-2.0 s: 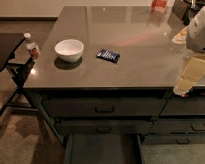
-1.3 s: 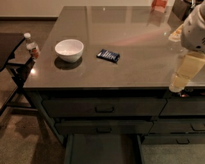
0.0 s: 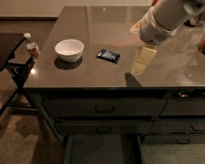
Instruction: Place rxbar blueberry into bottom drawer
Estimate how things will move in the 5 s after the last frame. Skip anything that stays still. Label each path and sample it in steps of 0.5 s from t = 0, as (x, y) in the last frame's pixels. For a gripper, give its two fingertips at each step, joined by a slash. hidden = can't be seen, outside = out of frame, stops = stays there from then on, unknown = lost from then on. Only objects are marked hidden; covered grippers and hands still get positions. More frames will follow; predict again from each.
robot gripper with yellow fingers: (135, 74)/(131, 30) (125, 72)/(125, 34) (121, 70)/(124, 38) (116, 68)/(122, 41) (111, 66)/(120, 42) (107, 65)/(117, 44) (104, 66)/(115, 47) (104, 65)/(113, 48) (104, 63)/(111, 50) (105, 62)/(110, 52) (105, 61)/(109, 53)

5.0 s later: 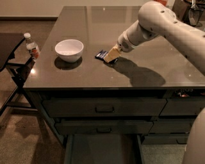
blue rxbar blueberry snack bar: (107, 57) (110, 57) (113, 56) (120, 63) (130, 77) (130, 91) (129, 105) (128, 123) (126, 129) (121, 133) (116, 138)
robot gripper with yellow fingers: (105, 61)/(109, 53) (109, 61)/(111, 52) (114, 60)/(116, 52) (121, 68)/(124, 58) (130, 83)/(134, 70) (129, 98)/(134, 84) (129, 114)/(134, 98) (127, 131)/(132, 115) (125, 136)/(130, 122) (120, 140)/(125, 127) (115, 144)/(120, 132)

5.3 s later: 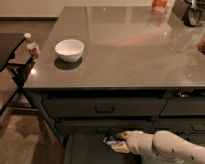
blue rxbar blueberry snack bar: (113, 141) (113, 142) (112, 143) (114, 145) (116, 148) (116, 147) (115, 147) (114, 147) (111, 148) stops
robot gripper with yellow fingers: (112, 147)/(117, 135) (112, 148)/(116, 137) (111, 149)/(115, 138) (113, 150)/(117, 141) (115, 153)/(119, 144) (115, 152)/(119, 144) (114, 152)/(118, 144) (113, 152)/(116, 144) (111, 152)/(114, 144) stops

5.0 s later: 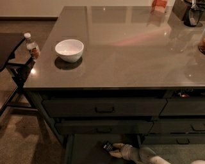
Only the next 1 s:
robot gripper with yellow fingers: (110, 153)/(113, 145) (110, 153)/(116, 141) (109, 160)/(121, 137)

